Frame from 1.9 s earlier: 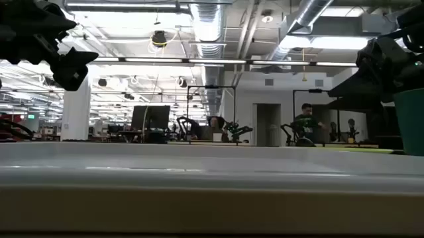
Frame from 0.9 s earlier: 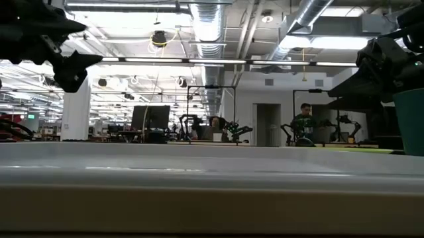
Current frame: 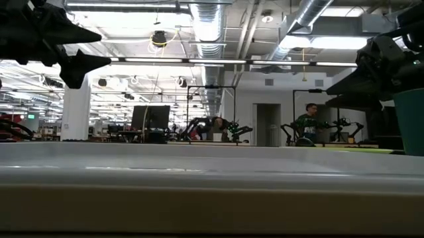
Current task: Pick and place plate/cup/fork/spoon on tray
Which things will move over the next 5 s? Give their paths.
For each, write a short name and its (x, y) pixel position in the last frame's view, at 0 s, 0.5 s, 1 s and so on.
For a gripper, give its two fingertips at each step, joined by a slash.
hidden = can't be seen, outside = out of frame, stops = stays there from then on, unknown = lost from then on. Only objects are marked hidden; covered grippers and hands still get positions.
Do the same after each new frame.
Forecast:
teal plastic cup: (419, 122) (419, 122) (419, 122) (419, 122) (419, 122) (419, 122) (419, 122) (419, 122) (419, 122) (416, 122) (365, 86)
robot's left gripper: (110, 59)/(101, 38) (112, 52)/(105, 30) (112, 41)/(106, 16) outside outside (144, 10)/outside (150, 25)/(154, 6) (150, 32)/(154, 14) (148, 35)/(152, 17) stops
robot's right gripper: (325, 92)/(325, 104) (321, 89)/(323, 101) (316, 50)/(317, 65) outside outside outside outside outside outside outside (377, 78)/(378, 79)

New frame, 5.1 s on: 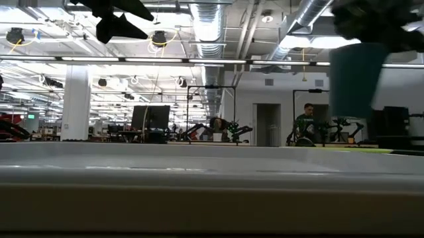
teal plastic cup: (355, 79) (268, 88) (234, 109) (254, 108) (236, 105) (165, 98) (155, 113) (149, 119) (145, 120) (141, 121) (139, 121)
robot's left gripper: (147, 37)/(153, 20) (145, 40)/(151, 24) (140, 48)/(146, 33) (139, 49)/(146, 35) (136, 52)/(144, 39) (120, 61)/(129, 50) (116, 61)/(125, 50) stops
robot's right gripper: (358, 74)/(358, 74) (268, 84)/(268, 84) (240, 101)/(241, 101) (275, 103)/(275, 104) (241, 100)/(241, 100) (171, 92)/(171, 93) (170, 101)/(171, 102) (162, 113)/(164, 114) (155, 113)/(161, 116) (148, 99)/(159, 106) (197, 31)/(202, 42)

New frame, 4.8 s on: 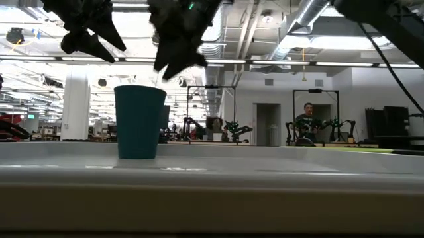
lime green plate: (338, 151) (338, 151) (338, 151) (338, 151) (338, 151) (340, 150) (342, 149) (344, 149) (340, 146) (317, 132) (282, 106)
robot's left gripper: (116, 61)/(125, 50) (115, 62)/(124, 50) (118, 59)/(127, 46) (122, 55)/(131, 42) stops
robot's right gripper: (158, 63)/(167, 73) (260, 2)/(265, 9) (320, 39)/(328, 43) (297, 105)/(301, 105) (297, 139)/(303, 131) (318, 154)/(323, 145) (329, 162)/(333, 155) (333, 158)/(334, 157) (320, 146)/(320, 146) (298, 118)/(298, 118) (273, 84)/(273, 84)

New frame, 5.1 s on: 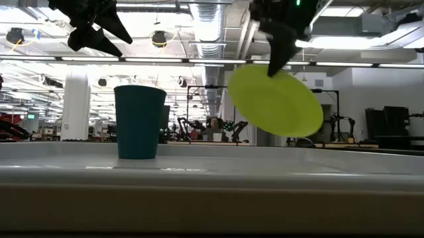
lime green plate: (275, 100) (276, 58) (277, 15) (222, 11) (154, 16) (98, 25) (88, 50) (79, 71) (76, 137) (80, 155) (81, 155)
robot's right gripper: (269, 73)/(269, 73) (263, 3)/(263, 3) outside outside outside outside outside (170, 6)/(165, 8) outside/(162, 5) outside/(285, 12) outside

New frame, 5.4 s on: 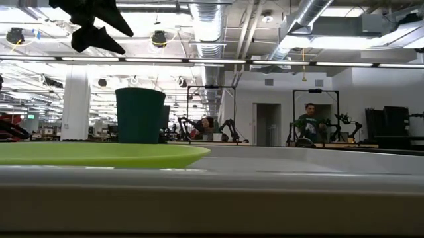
metal spoon with orange handle: hidden hidden hidden hidden hidden hidden (411, 124) (369, 100) (361, 131) (362, 151) (339, 169)
robot's right gripper: outside outside outside outside outside outside outside (315, 97)/(315, 97) (326, 133)/(326, 133) (331, 143)/(333, 144) (329, 142)/(338, 144)

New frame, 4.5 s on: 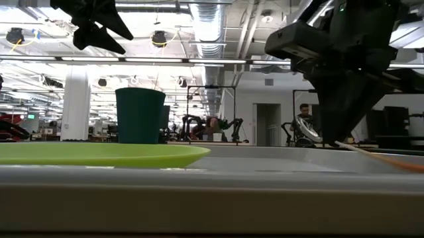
metal spoon with orange handle: (362, 151) (339, 169) (339, 169) (339, 169) (346, 169) (351, 169) stops
robot's right gripper: (331, 143)/(333, 144) (329, 142)/(338, 144) (276, 133)/(288, 136) (264, 130)/(278, 136) (273, 156)/(285, 159) (292, 112)/(302, 117) outside outside outside outside outside

